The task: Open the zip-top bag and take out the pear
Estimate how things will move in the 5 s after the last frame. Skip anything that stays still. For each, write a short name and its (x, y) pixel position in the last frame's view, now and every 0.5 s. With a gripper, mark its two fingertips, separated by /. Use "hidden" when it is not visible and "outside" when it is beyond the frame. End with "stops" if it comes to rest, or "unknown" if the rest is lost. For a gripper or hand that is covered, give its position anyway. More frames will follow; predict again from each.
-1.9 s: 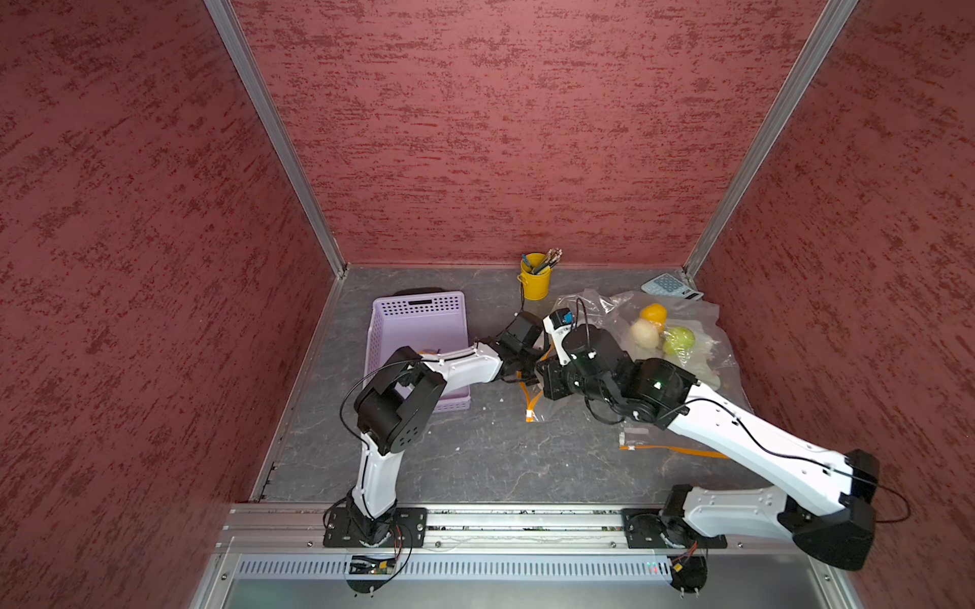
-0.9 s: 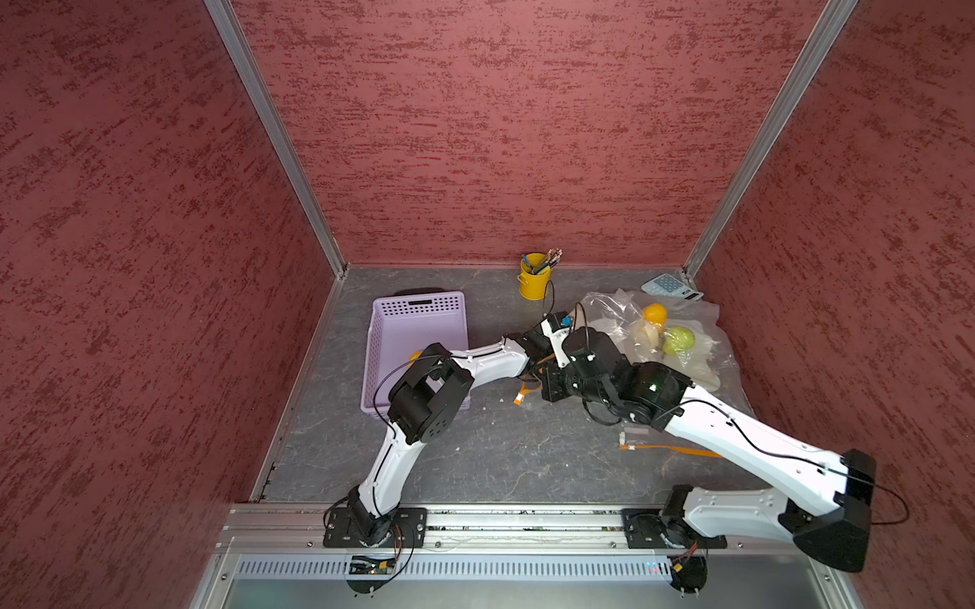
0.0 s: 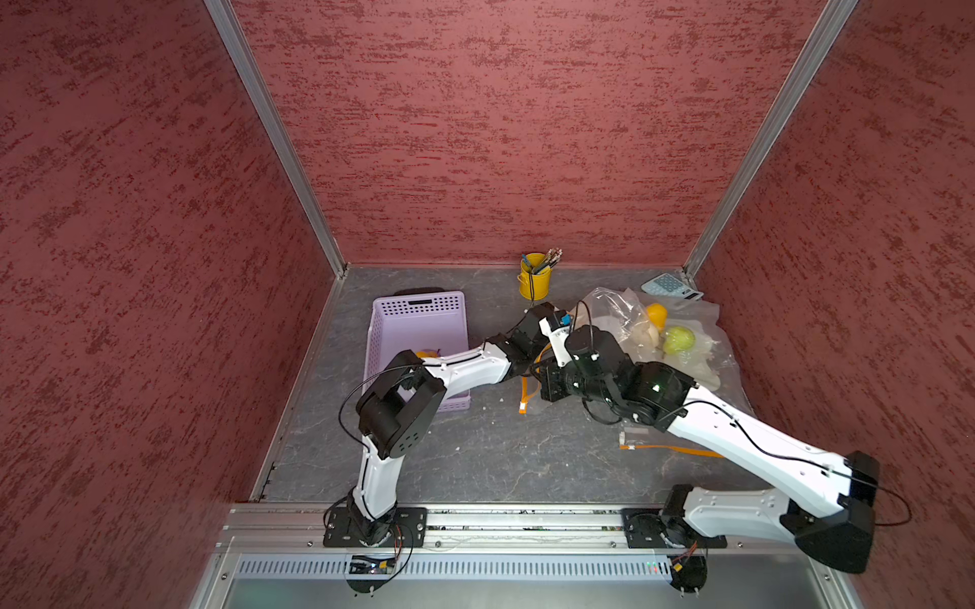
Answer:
clear zip-top bag with orange seal: (588, 349) (590, 353) (590, 353) (588, 351) (587, 349) (585, 350) (570, 349) stops
pale cream pear: hidden (588, 368) (587, 367) (582, 362) (577, 363) (572, 370) (551, 366) (502, 370) (443, 371) hidden hidden
pale cream pear: hidden (606, 368) (606, 367) (600, 360) (595, 361) (591, 367) (575, 364) stops
robot's left gripper: (563, 355)/(590, 349) (559, 375)/(585, 367) (566, 374)/(590, 365) (565, 378)/(589, 368) (561, 371)/(583, 362) (558, 366)/(579, 360) (540, 363)/(558, 353) (495, 377)/(513, 365) (419, 375)/(438, 357) (434, 365)/(462, 347) (486, 393)/(498, 381)
robot's right gripper: (531, 369)/(532, 369) (600, 326)/(636, 333) (616, 373)/(644, 388) (607, 366)/(607, 366) (600, 359)/(600, 360) (592, 367)/(592, 367) (602, 366)/(602, 366) (616, 361)/(616, 361) stops

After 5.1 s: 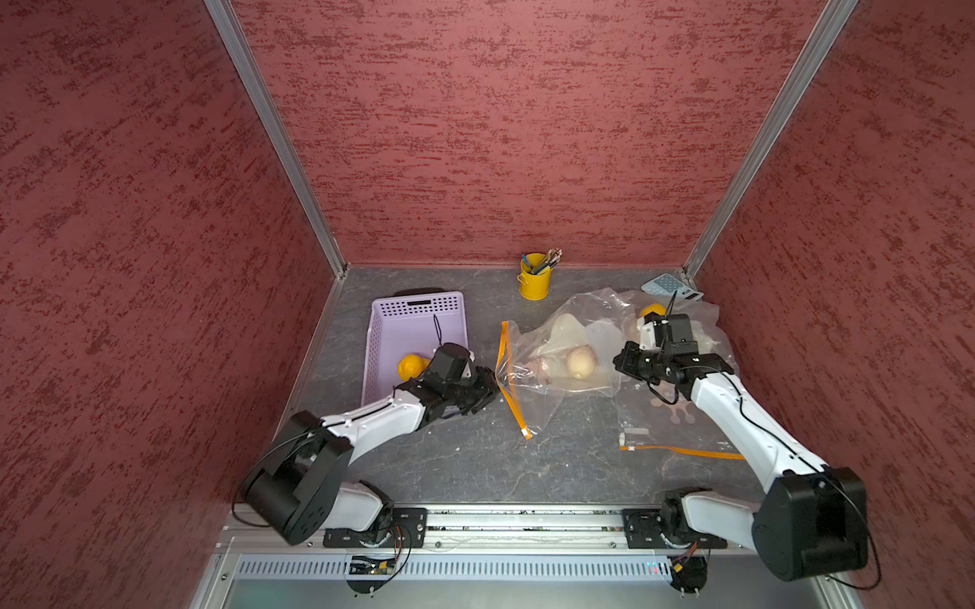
clear zip-top bag with orange seal: (567, 355) (578, 352) (584, 353) (586, 356) (587, 358) (581, 365) (586, 368) (590, 372) (594, 376) (597, 380) (597, 384)
pale cream pear: (580, 362) (587, 364) (585, 367) (586, 368) (587, 370) (574, 387) (581, 391) (587, 395) (597, 398) (607, 400) (608, 401)
robot's left gripper: (496, 395)/(508, 384) (519, 374)/(530, 363) (528, 372)/(540, 361) (536, 373)/(549, 362) (536, 372)/(549, 361) (541, 363)/(555, 351) (550, 373)/(562, 363) (566, 389)/(581, 378) (572, 402)/(591, 388) stops
robot's right gripper: (615, 359)/(616, 360) (615, 361)/(616, 361) (606, 355)/(635, 364) (545, 363)/(571, 357) (555, 361)/(555, 361) (563, 355)/(563, 355) (561, 368)/(561, 368) (560, 365)/(560, 365) (548, 352)/(560, 351) (636, 353)/(663, 365) (630, 414)/(635, 419)

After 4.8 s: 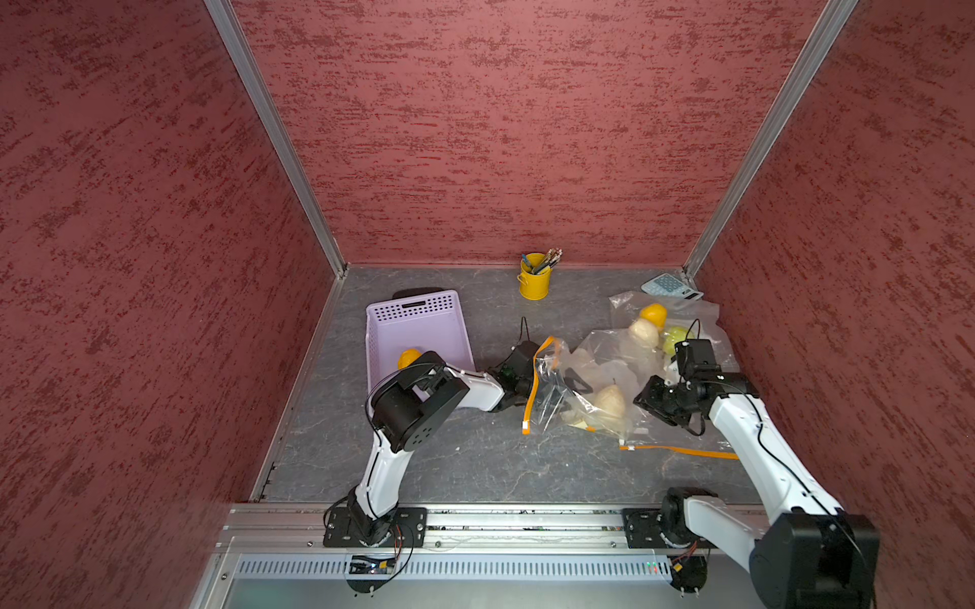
clear zip-top bag with orange seal: (596, 382) (599, 387) (595, 375) (591, 368) (590, 367) (591, 366) (590, 364) (576, 360) (545, 347) (532, 346) (533, 344)
pale cream pear: (609, 402) (605, 399) (601, 398) (597, 397) (596, 391) (596, 391) (594, 392) (557, 373) (515, 353) (464, 346) (420, 332)
robot's left gripper: (572, 407)/(592, 392) (575, 406)/(595, 390) (580, 399)/(602, 385) (569, 395)/(592, 383) (558, 384)/(582, 373) (566, 380)/(590, 371) (569, 383)/(591, 376) (559, 377)/(579, 371) (508, 364)/(526, 355) (478, 354)/(489, 339) (439, 341)/(445, 324)
robot's right gripper: (636, 401)/(649, 409) (622, 411)/(624, 413) (601, 382)/(601, 382) (595, 382)/(595, 382) (595, 382)/(596, 383) (595, 381)/(595, 381) (591, 380)/(592, 380) (592, 372)/(592, 372) (601, 359)/(601, 359) (596, 338)/(608, 344) (582, 325)/(599, 330)

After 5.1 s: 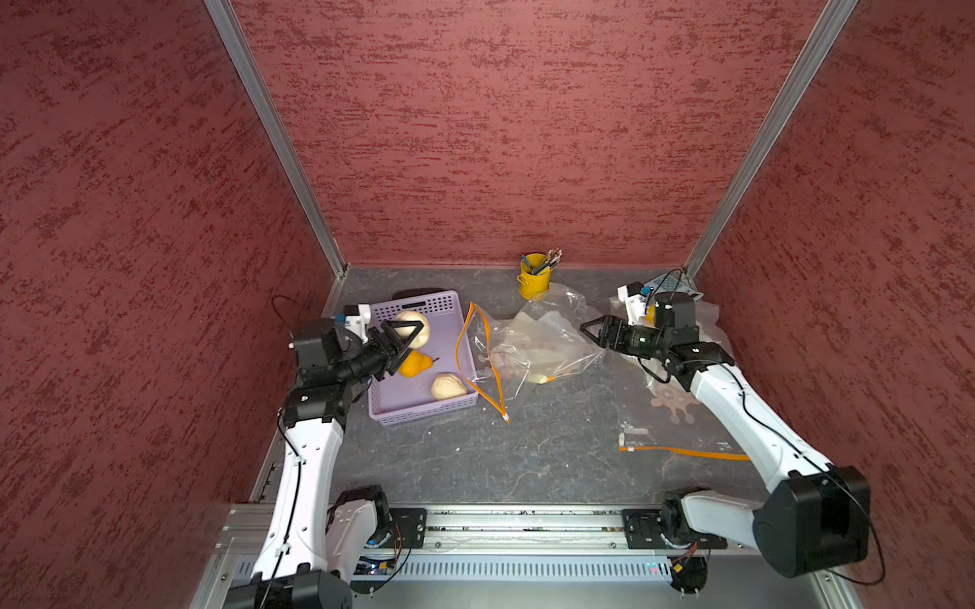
clear zip-top bag with orange seal: (533, 344) (535, 343) (536, 341) (538, 340) (538, 340) (538, 340) (538, 338) (532, 333) (519, 320) (513, 315) (512, 315)
clear zip-top bag with orange seal: (679, 376) (679, 376) (679, 376) (679, 376) (679, 376) (679, 376) (679, 376) (675, 379) (661, 382) (654, 383) (651, 383)
pale cream pear: (411, 329) (421, 339) (431, 348) (440, 358) (439, 361) (437, 364) (437, 364) (437, 364) hidden hidden hidden
green pear: hidden hidden hidden (678, 341) (678, 341) (678, 341) (678, 341) (676, 343) (667, 348) (661, 351) (658, 352)
robot's left gripper: (415, 342)/(423, 325) (404, 350)/(421, 322) (489, 345)/(518, 338) (570, 421)/(600, 415) (593, 421)/(623, 413) (605, 415)/(634, 407) (621, 413)/(634, 409) (615, 412)/(616, 412) (592, 383)/(593, 383) (588, 383)/(589, 383) (584, 382)/(585, 381)
robot's right gripper: (582, 326)/(598, 331) (615, 323)/(642, 337) (641, 366)/(670, 386) (647, 379)/(680, 401) (650, 381)/(683, 401) (650, 381)/(683, 401) (646, 386)/(677, 406) (639, 388)/(668, 407) (624, 409)/(652, 421) (601, 435)/(639, 430) (583, 431)/(618, 422)

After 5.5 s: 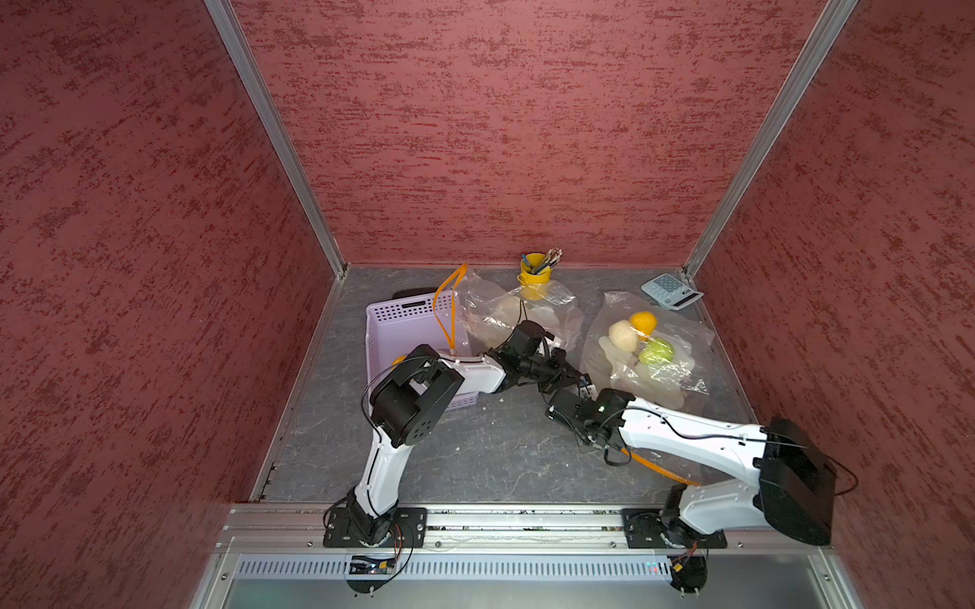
robot's left gripper: (584, 378)/(584, 378) (585, 377)/(585, 376) (594, 360)/(594, 360) (595, 361)/(595, 361) (594, 359)/(594, 358) (575, 310)/(589, 291) (561, 369)/(575, 354) (581, 377)/(589, 360) (587, 373)/(590, 365) (587, 374)/(589, 369) (588, 374)/(588, 373)
robot's right gripper: (589, 432)/(611, 425) (602, 420)/(603, 420) (592, 414)/(605, 412) (585, 421)/(611, 414) (606, 398)/(606, 398) (620, 399)/(620, 399) stops

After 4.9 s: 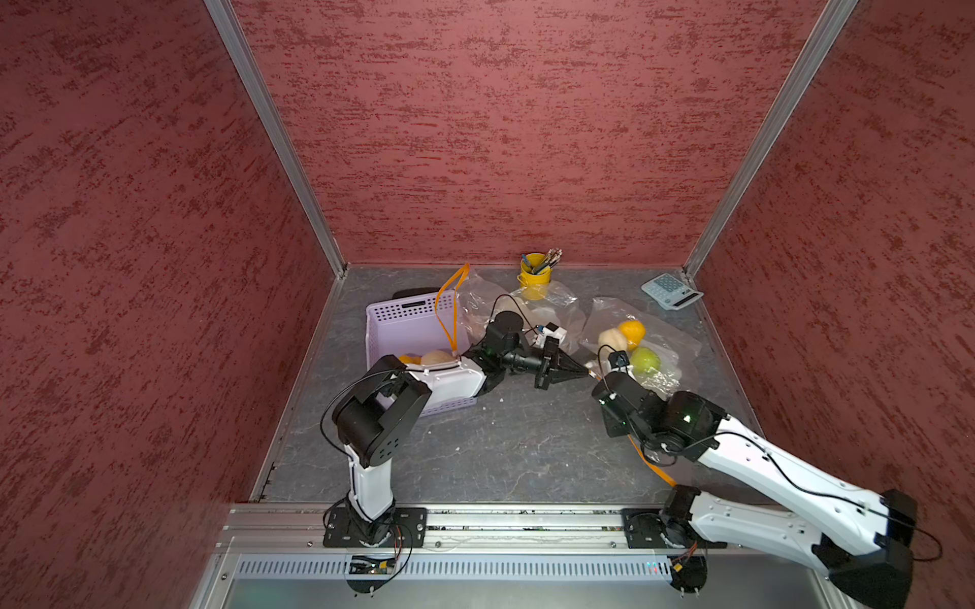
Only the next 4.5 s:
clear zip-top bag with orange seal: (649, 384) (647, 385) (646, 387) (646, 387) (646, 387) (644, 386) (641, 365) (635, 346) (627, 340) (626, 354)
pale cream pear: (612, 341) (612, 341) (612, 341) (612, 341) (612, 341) (613, 339) (616, 331) stops
green pear: (644, 361) (643, 362) hidden hidden hidden hidden (641, 353) (645, 347) (653, 340) (658, 346)
robot's left gripper: (588, 374)/(588, 373) (586, 373)/(586, 373) (585, 372)/(585, 372) (585, 372)/(585, 372) (585, 370)/(586, 370) (588, 356)/(588, 355) (576, 303)/(576, 302) (558, 276)/(558, 275) (552, 279)/(552, 278) (553, 307)/(553, 306)
robot's right gripper: (616, 403)/(617, 403) (597, 401)/(611, 396) (589, 381)/(601, 375) (590, 377)/(598, 372) (591, 373)/(592, 372) (593, 367)/(594, 367) (600, 384)/(601, 383) (605, 403)/(606, 403) (603, 410)/(621, 410) (571, 381)/(596, 376)

